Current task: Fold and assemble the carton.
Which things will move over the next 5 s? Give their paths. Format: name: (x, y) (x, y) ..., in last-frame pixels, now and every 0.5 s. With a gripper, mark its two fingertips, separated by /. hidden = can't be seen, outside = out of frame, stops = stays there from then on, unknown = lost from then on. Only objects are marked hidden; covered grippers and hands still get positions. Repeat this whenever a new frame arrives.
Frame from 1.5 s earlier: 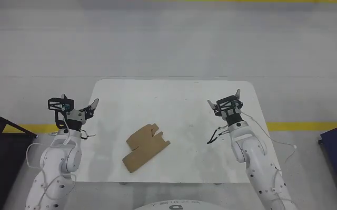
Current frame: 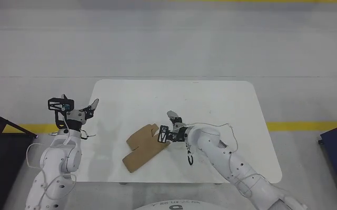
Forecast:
brown cardboard carton: (146, 148) (144, 148) (141, 149) (140, 150) (135, 154) stops
robot's left gripper: (64, 96)/(101, 100) (64, 96)/(101, 100) (64, 96)/(101, 100) (64, 96)/(101, 100) (64, 96)/(101, 100) (64, 96)/(101, 100) (93, 102)/(121, 120) (93, 103)/(118, 124) (116, 135)/(124, 163) (91, 138)/(109, 160) (95, 158)/(109, 184)
robot's right gripper: (164, 139)/(169, 112) (159, 146)/(160, 119) (158, 135)/(165, 108) (150, 140)/(152, 114) (148, 152)/(145, 124) (159, 136)/(168, 107) (188, 126)/(217, 104) stops

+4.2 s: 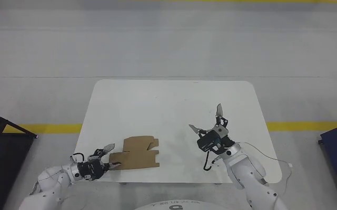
brown cardboard carton: (135, 154) (135, 154) (135, 154) (135, 154) (135, 154) (137, 152) (137, 148) (138, 139) (141, 129) (147, 119) (159, 111)
robot's left gripper: (113, 143)/(121, 165) (92, 139)/(111, 165) (92, 164)/(106, 188) (106, 156)/(114, 180) (104, 153)/(111, 176) (115, 151)/(117, 166) (115, 154)/(116, 155) (112, 146)/(112, 146) (108, 141)/(109, 141) (126, 129)/(126, 129) (136, 126)/(136, 126)
robot's right gripper: (188, 126)/(217, 104) (188, 126)/(217, 104) (188, 126)/(217, 104) (188, 126)/(217, 104) (188, 126)/(217, 104) (188, 126)/(217, 104) (188, 126)/(217, 104) (188, 126)/(217, 104) (188, 126)/(217, 104) (188, 126)/(217, 104) (184, 124)/(212, 98)

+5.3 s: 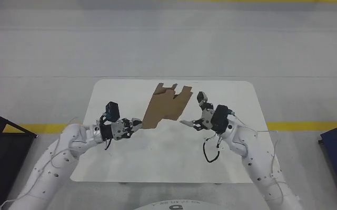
brown cardboard carton: (165, 105) (166, 103) (173, 96) (179, 89) (182, 84) (173, 86) (167, 87) (166, 88) (165, 88) (158, 96) (148, 107)
robot's left gripper: (144, 124)/(144, 125) (144, 123)/(144, 123) (144, 127)/(144, 127) (121, 109)/(125, 130) (134, 112)/(133, 133) (161, 114)/(156, 121) (165, 109)/(164, 114) (167, 107)/(166, 112) (168, 109)/(168, 109) (166, 112)/(166, 113) (144, 116)/(145, 116)
robot's right gripper: (180, 123)/(197, 93) (180, 121)/(187, 93) (170, 107)/(171, 104) (189, 89)/(189, 88) (187, 85)/(187, 85) (176, 87)/(176, 87) (173, 88)/(173, 88) (174, 89)/(174, 88) (173, 90)/(173, 90) (178, 94)/(176, 88) (213, 104)/(205, 85)

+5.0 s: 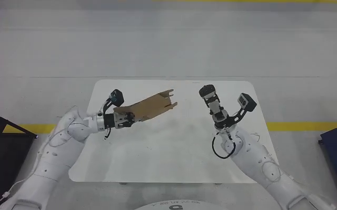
brown cardboard carton: (148, 107) (153, 114) (151, 111) (148, 112) (146, 117) (146, 120) (147, 122) (143, 127) (140, 125) (136, 122) (132, 106)
robot's left gripper: (144, 116)/(145, 116) (148, 119)/(148, 120) (146, 112)/(146, 113) (132, 110)/(132, 110) (139, 119)/(139, 119) (142, 122)/(142, 122) (144, 123)/(144, 123) (142, 124)/(142, 124) (140, 123)/(140, 123) (135, 120)/(135, 120) (129, 103)/(129, 103)
robot's right gripper: (213, 104)/(205, 85) (169, 116)/(162, 98) (167, 112)/(161, 95) (189, 107)/(185, 91) (176, 111)/(173, 99) (168, 108)/(166, 102) (163, 111)/(161, 108) (163, 115)/(163, 115) (168, 116)/(162, 110) (167, 115)/(163, 111) (173, 109)/(169, 106)

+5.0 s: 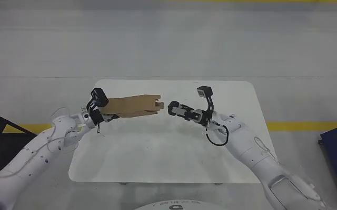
brown cardboard carton: (132, 106) (136, 109) (140, 112) (141, 113) (141, 111) (143, 101) (146, 102) (151, 101) (148, 106) (145, 113) (141, 117)
robot's left gripper: (129, 103)/(129, 103) (132, 103)/(132, 103) (134, 105)/(134, 105) (134, 105)/(135, 105) (134, 104)/(135, 106) (109, 103)/(118, 126) (115, 108)/(122, 131) (125, 109)/(137, 139) (130, 112)/(140, 142) (136, 116)/(142, 135) (138, 117)/(143, 135)
robot's right gripper: (173, 109)/(169, 106) (168, 112)/(162, 109) (159, 113)/(156, 111) (155, 114)/(153, 113) (152, 114)/(152, 114) (158, 103)/(158, 103) (158, 103)/(158, 103) (167, 101)/(167, 102) (163, 106)/(163, 106) (160, 108)/(160, 108) (155, 113)/(155, 113)

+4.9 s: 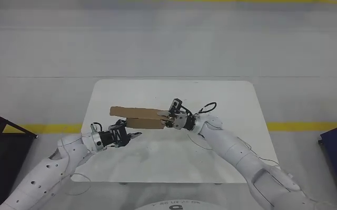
brown cardboard carton: (141, 117) (141, 121) (138, 124) (128, 122) (128, 122) (130, 126) (135, 127) (139, 124) (140, 127) (141, 130) (141, 131)
robot's left gripper: (137, 116)/(142, 135) (144, 122)/(146, 136) (146, 130)/(146, 130) (138, 131)/(138, 131) (137, 131)/(138, 131) (139, 135)/(139, 135) (144, 144)/(144, 144) (141, 141)/(141, 141) (146, 140)/(146, 140) stops
robot's right gripper: (156, 113)/(156, 113) (154, 114)/(154, 114) (158, 106)/(155, 115) (207, 90)/(179, 112) (207, 90)/(179, 112) (207, 90)/(179, 112) (207, 90)/(179, 112) (207, 90)/(179, 112) (193, 84)/(169, 106) (172, 87)/(156, 113) (169, 94)/(156, 121)

